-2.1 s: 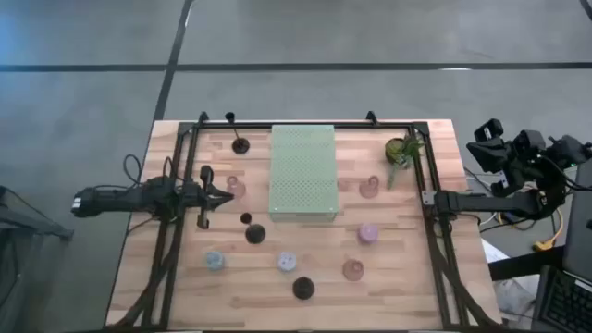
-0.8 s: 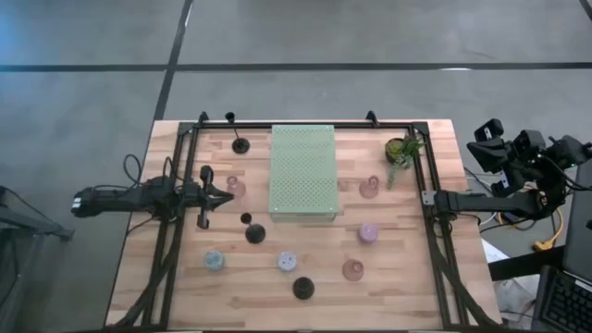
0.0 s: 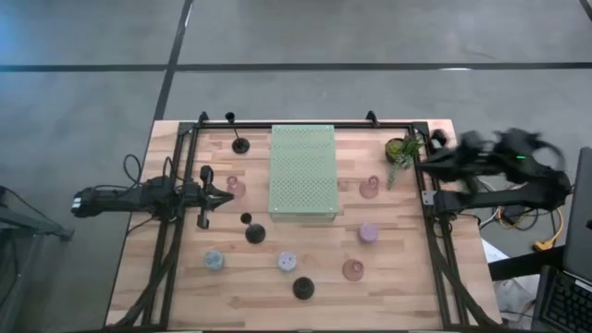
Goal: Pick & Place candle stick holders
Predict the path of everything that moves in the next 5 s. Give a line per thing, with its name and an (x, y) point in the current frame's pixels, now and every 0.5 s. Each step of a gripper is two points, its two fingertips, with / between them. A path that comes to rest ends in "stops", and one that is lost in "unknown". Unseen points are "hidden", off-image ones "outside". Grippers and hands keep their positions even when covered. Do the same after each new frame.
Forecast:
robot's right gripper: (413, 165)/(413, 165) (370, 167)/(370, 167) (377, 200)/(377, 200) (369, 227)/(369, 227) (382, 245)/(382, 245) (383, 249)/(384, 248) (372, 247)/(383, 235) (365, 247)/(379, 232) (358, 243)/(372, 228) (355, 237)/(369, 223) (355, 235)/(367, 223)

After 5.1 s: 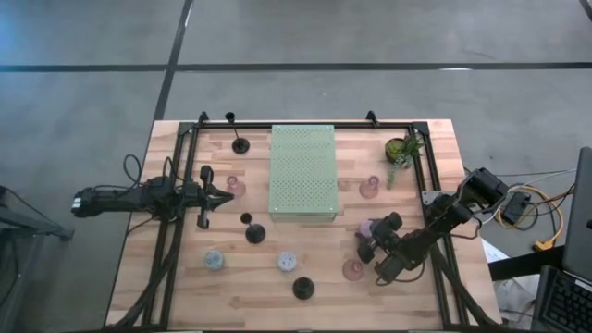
pink round candle tin: (368, 230) (372, 226) (374, 211) (368, 177) (350, 151) (329, 137) (322, 132) stops
robot's right gripper: (355, 234)/(366, 223) (358, 234)/(368, 224) (360, 216)/(371, 204) (358, 179)/(369, 166) (333, 150)/(344, 136) (310, 139)/(318, 124) (310, 136)/(318, 123) (312, 135)/(322, 124) (308, 138)/(317, 126) stops

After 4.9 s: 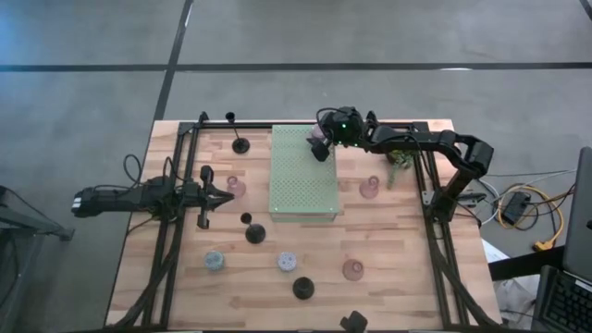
robot's right gripper: (306, 138)/(317, 123) (306, 137)/(317, 121) (310, 131)/(321, 111) (335, 145)/(345, 122) (365, 174)/(371, 151) (404, 178)/(406, 153) (431, 180)/(430, 157) (430, 182)/(431, 160) (429, 173)/(434, 151) stops

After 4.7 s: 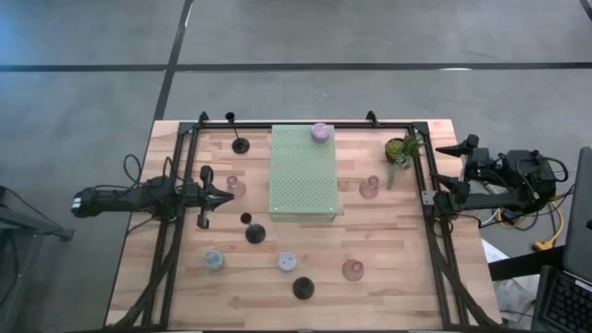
robot's left gripper: (234, 195)/(234, 197) (234, 195)/(234, 197) (217, 192)/(217, 194) (223, 183)/(223, 183) (249, 207)/(248, 209) (275, 213)/(271, 219) (290, 216)/(279, 232) (297, 233)/(283, 245) (307, 234)/(290, 250) (299, 243)/(283, 258) (299, 254)/(284, 270)

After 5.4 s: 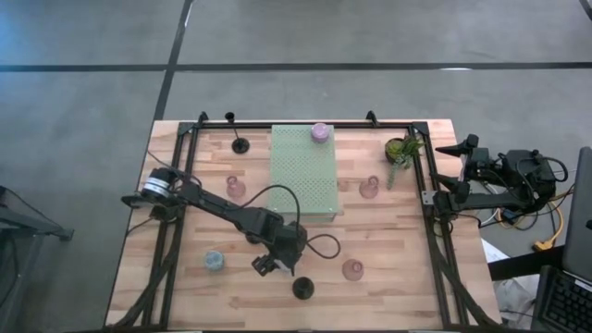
lavender patterned candle tin: (287, 262) (287, 262) (287, 262) (287, 262) (287, 262) (288, 261) (292, 254) (300, 242) (304, 226) (309, 196) (310, 168)
robot's left gripper: (301, 255)/(285, 270) (302, 258)/(288, 273) (307, 259)/(292, 274) (307, 260)/(293, 274) (307, 260)/(293, 274) (308, 258)/(294, 272) (311, 250)/(297, 265) (315, 238)/(302, 254) (316, 222)/(304, 240) (314, 187)/(307, 207) (309, 160)/(309, 179)

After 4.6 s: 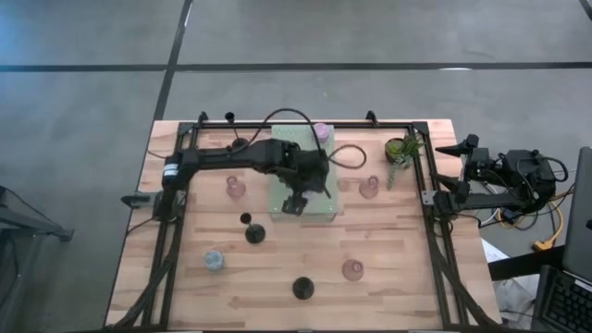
lavender patterned candle tin: (310, 190) (311, 163) (308, 146) (305, 141) stops
robot's left gripper: (313, 181)/(307, 201) (309, 155)/(312, 173) (307, 137)/(312, 154) (306, 131)/(312, 148) (304, 131)/(310, 146) (306, 131)/(313, 146) (305, 131)/(313, 146) (302, 131)/(311, 146) (302, 128)/(313, 146) (296, 123)/(307, 144) (244, 155)/(248, 177)

